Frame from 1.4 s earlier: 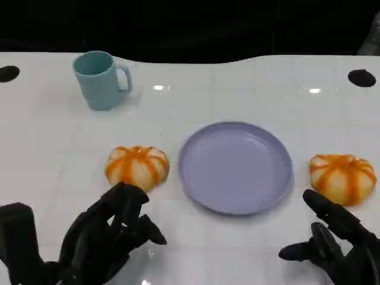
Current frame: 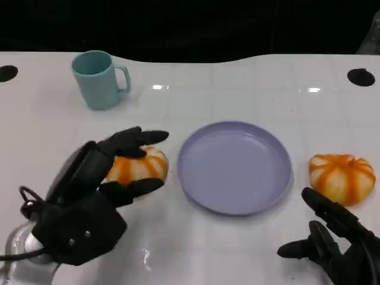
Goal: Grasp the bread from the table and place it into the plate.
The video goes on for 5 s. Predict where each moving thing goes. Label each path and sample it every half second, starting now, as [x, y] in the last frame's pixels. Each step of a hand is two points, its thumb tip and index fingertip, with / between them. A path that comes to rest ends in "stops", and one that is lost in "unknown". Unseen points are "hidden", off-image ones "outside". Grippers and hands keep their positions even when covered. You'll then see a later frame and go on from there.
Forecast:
orange-striped bread roll: [137, 169] [137, 169] [138, 169] [140, 169] [152, 160] [180, 135] [207, 111] [231, 133] [240, 154] [240, 174] [240, 180]
hand on the left: [163, 182]/[168, 134] [144, 195]/[165, 130] [142, 187]/[164, 138] [142, 184]/[160, 144] [151, 174]/[168, 141] [174, 153]/[192, 121] [197, 132]/[217, 101] [222, 153]/[242, 124] [234, 164]/[250, 133] [231, 155]/[247, 127] [217, 139]/[231, 110]

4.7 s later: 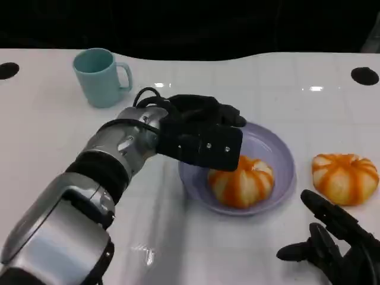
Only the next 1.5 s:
hand on the left: [229, 148]/[246, 123] [210, 132]/[220, 102] [192, 179]/[180, 131] [179, 240]/[157, 199]

